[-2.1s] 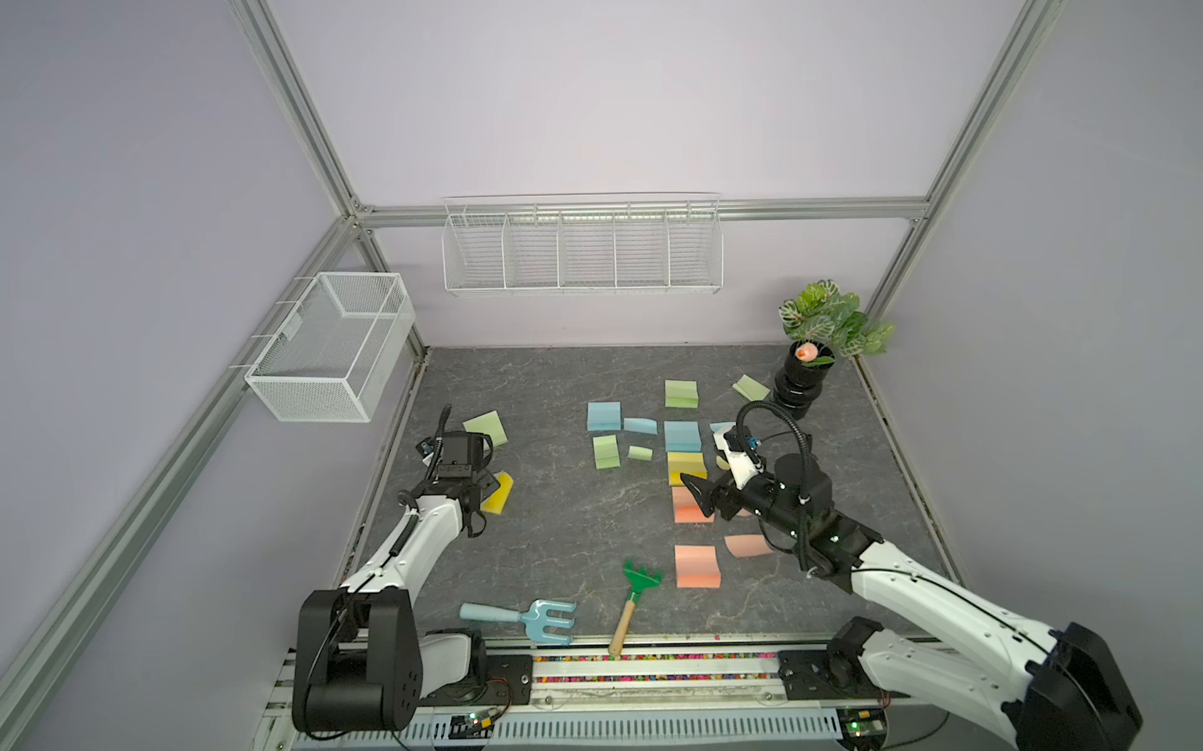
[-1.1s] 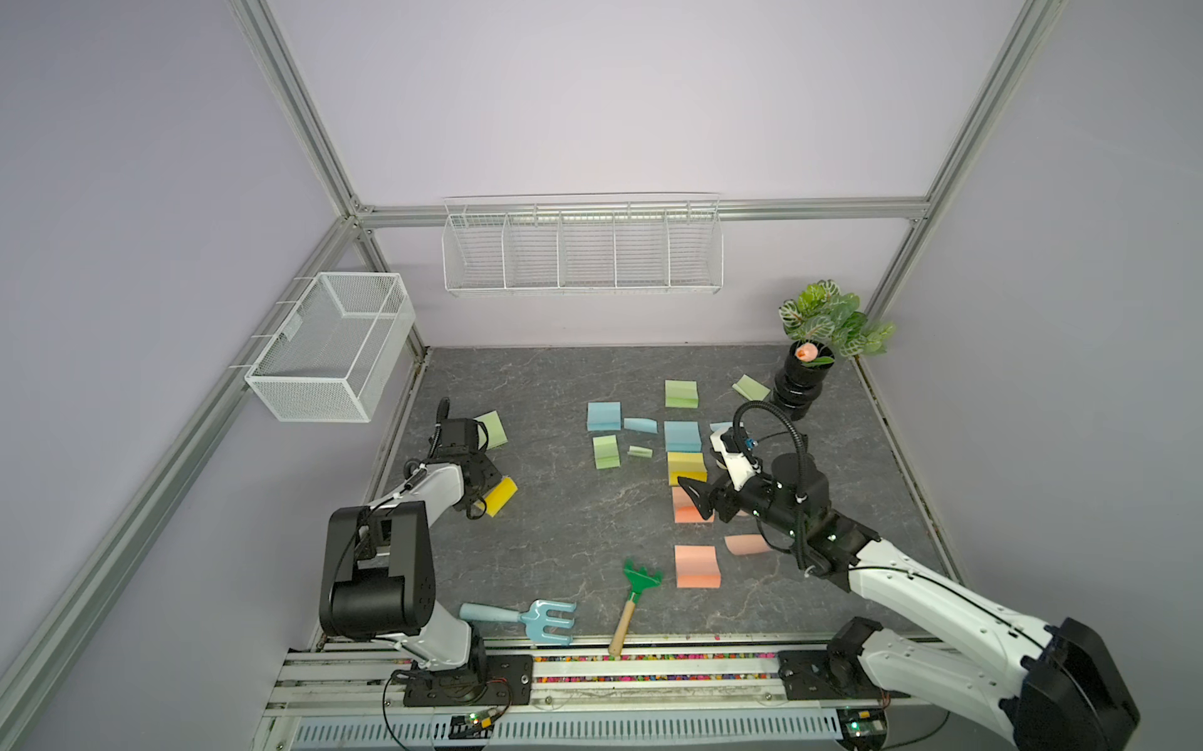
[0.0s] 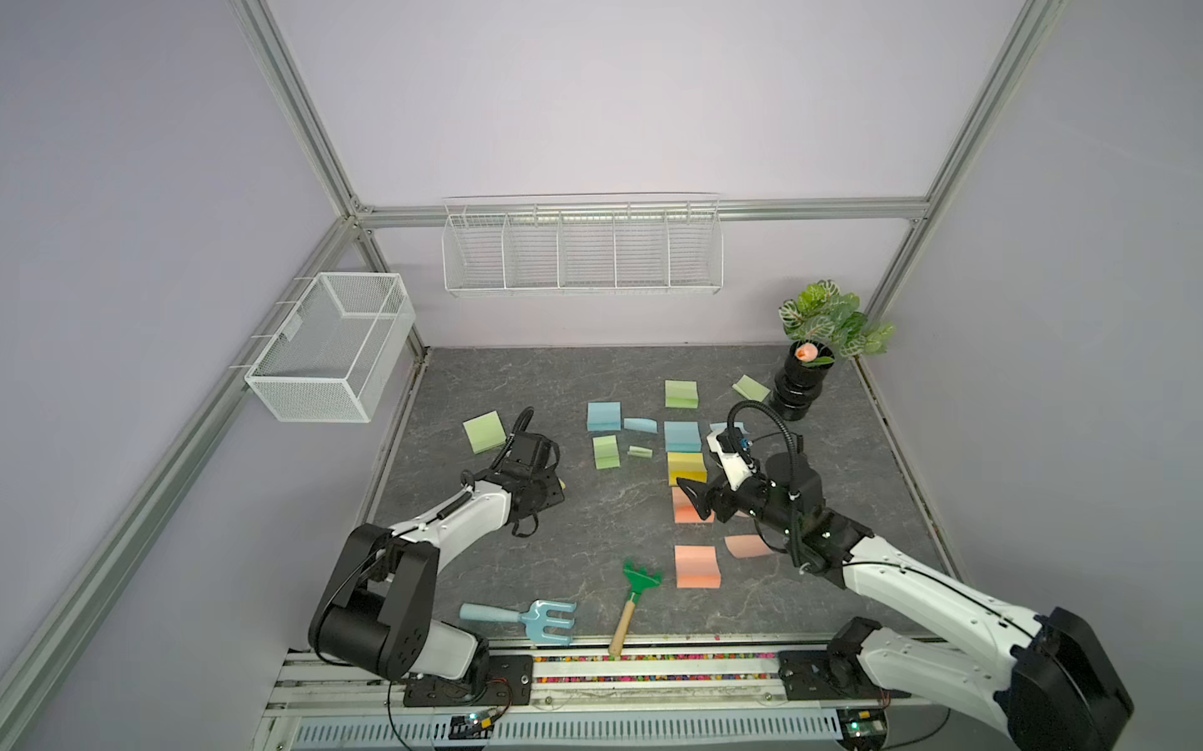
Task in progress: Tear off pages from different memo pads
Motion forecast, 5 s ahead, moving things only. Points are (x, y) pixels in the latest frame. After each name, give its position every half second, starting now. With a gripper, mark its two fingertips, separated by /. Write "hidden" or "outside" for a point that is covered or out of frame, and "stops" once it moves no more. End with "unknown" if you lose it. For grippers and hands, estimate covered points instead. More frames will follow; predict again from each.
yellow memo pad: (549, 488) (544, 484) (556, 483) (595, 489) (612, 497) stops
loose light green memo page: (752, 389) (752, 389) (758, 384) (782, 362) stops
robot's left gripper: (535, 498)/(557, 489) (513, 496)/(534, 484) (530, 483)/(536, 480) (575, 484)/(580, 483) (602, 489)/(607, 489) (592, 487)/(618, 490) (612, 499)/(636, 506) (605, 500)/(628, 506) (598, 494)/(623, 501) (588, 488)/(615, 493) (561, 482)/(590, 483)
robot's right gripper: (679, 479)/(710, 454) (679, 480)/(710, 454) (679, 480)/(710, 455) (678, 474)/(710, 452) (657, 485)/(689, 465) (655, 488)/(687, 467) (655, 487)/(687, 466) (655, 489)/(687, 468) (643, 489)/(674, 467) (635, 486)/(666, 466) (628, 482)/(660, 463)

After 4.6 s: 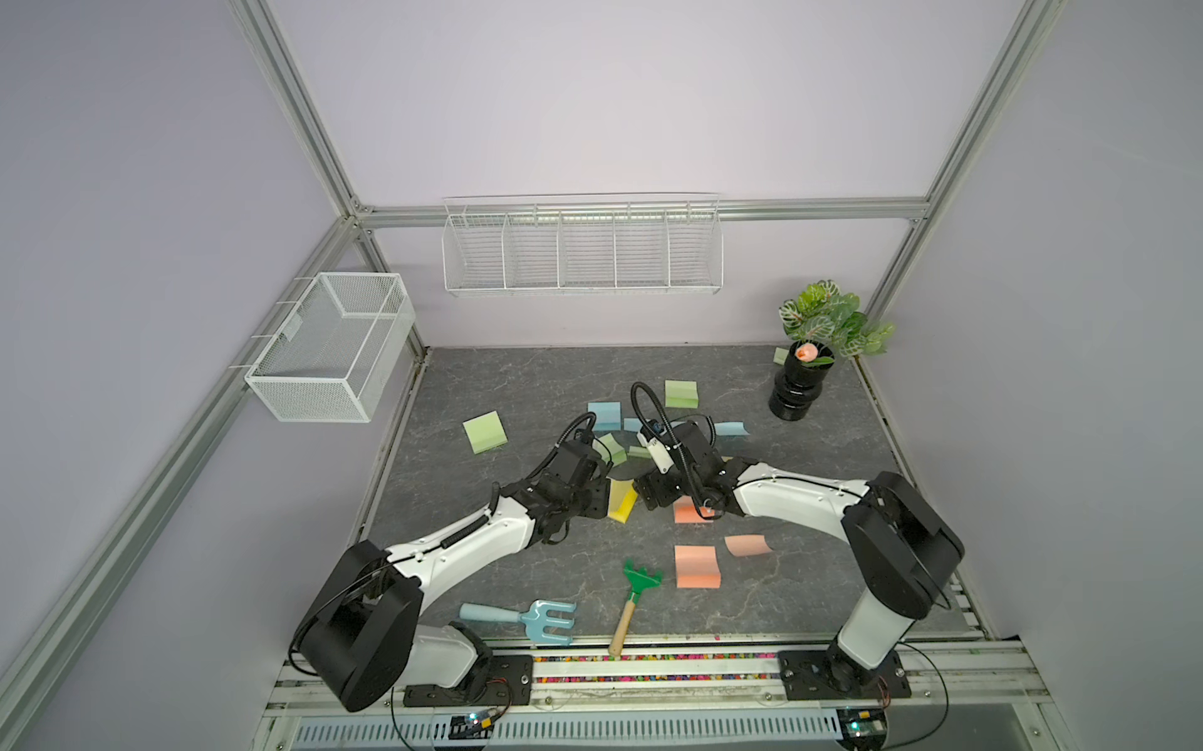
robot's left gripper: (581, 486)/(608, 491) (560, 481)/(589, 482) (558, 481)/(587, 482) (557, 480)/(586, 481) (557, 480)/(586, 481) (556, 480)/(586, 481) (556, 481)/(586, 481) (556, 481)/(586, 481) (556, 480)/(586, 481) (543, 478)/(573, 476) (567, 492)/(597, 491)
robot's right gripper: (633, 484)/(665, 464) (626, 482)/(658, 463) (623, 489)/(655, 469) (623, 493)/(655, 473) (624, 494)/(655, 473) (620, 492)/(651, 469) (624, 494)/(656, 472) (626, 500)/(656, 476) (618, 493)/(648, 467) (612, 492)/(632, 459) (624, 485)/(649, 455)

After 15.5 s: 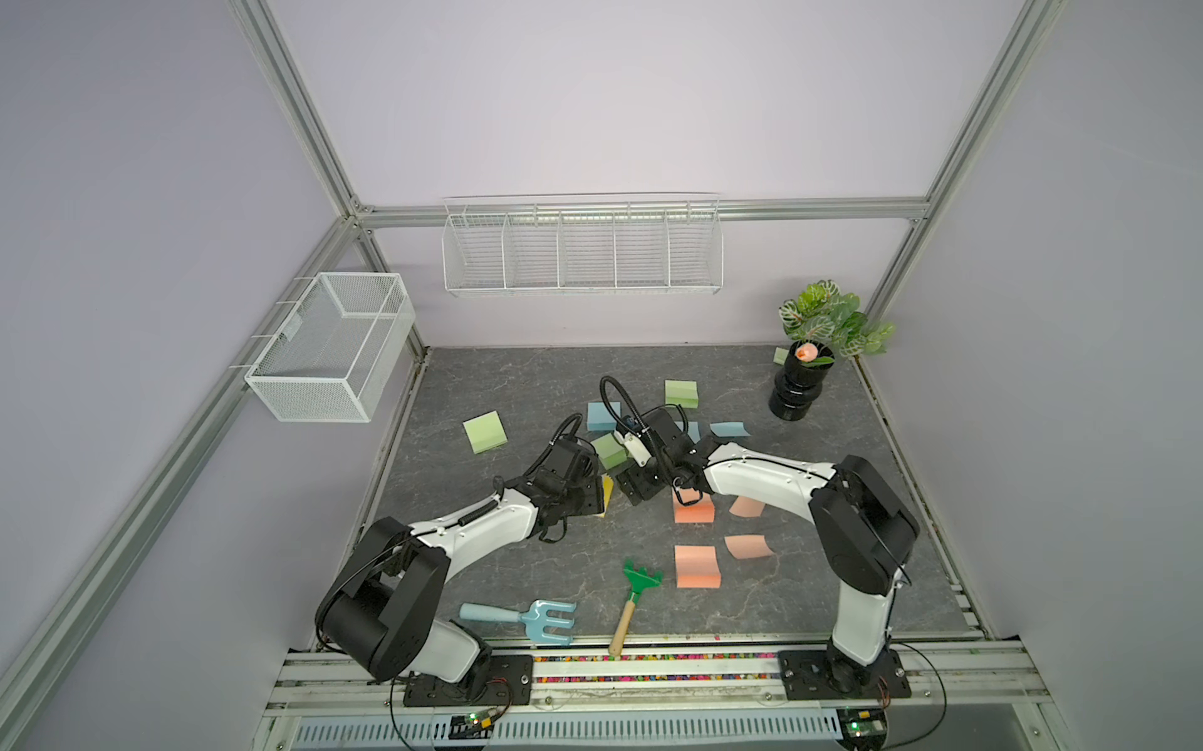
robot's right gripper: (619, 483)/(649, 461) (618, 483)/(649, 461) (618, 484)/(648, 461) (618, 485)/(648, 462) (614, 484)/(644, 462) (601, 479)/(630, 456) stops

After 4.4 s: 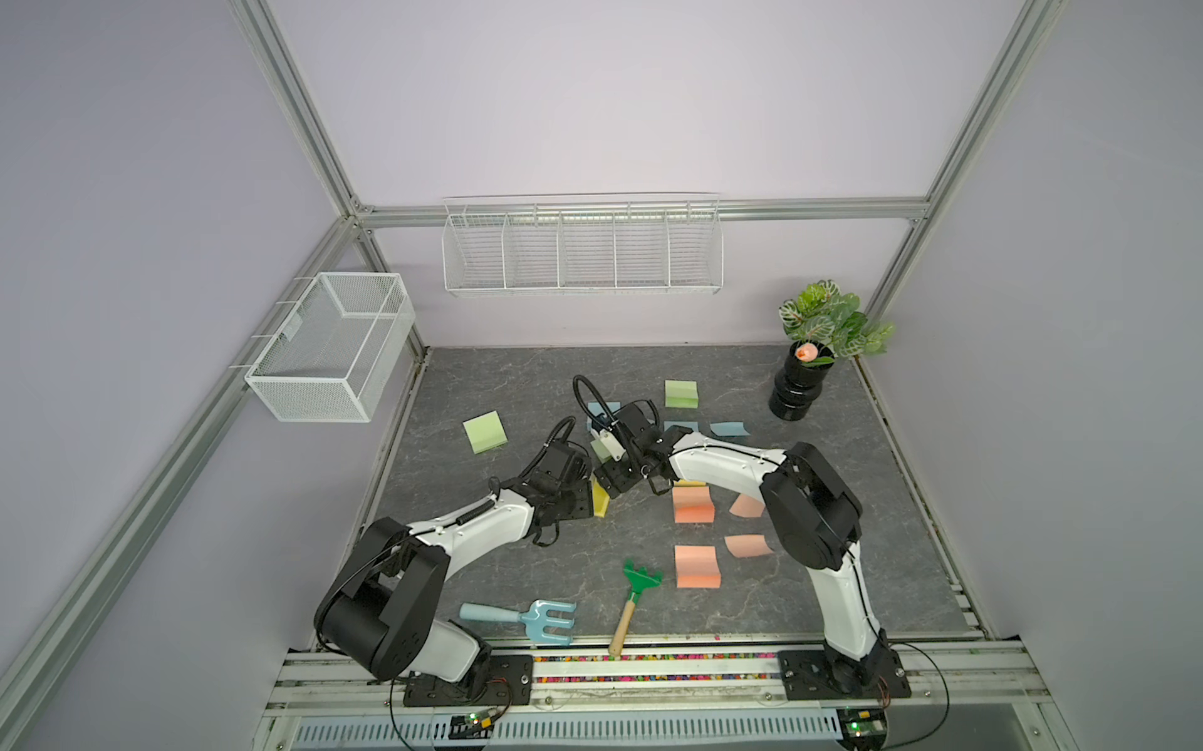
robot's left gripper: (562, 501)/(590, 499) (557, 501)/(584, 497) (556, 501)/(584, 498) (552, 496)/(578, 490) (557, 497)/(581, 491) (556, 498)/(581, 492) (559, 495)/(582, 490) (565, 494)/(580, 490) (593, 519)/(609, 518) (566, 536)/(588, 534) (565, 501)/(593, 496)
robot's right gripper: (598, 479)/(626, 457) (595, 479)/(624, 457) (581, 462)/(611, 441) (592, 477)/(621, 456) (599, 477)/(629, 455) (592, 472)/(622, 450) (589, 480)/(618, 458) (610, 476)/(641, 452) (634, 494)/(665, 470) (630, 496)/(662, 474) (623, 492)/(655, 471)

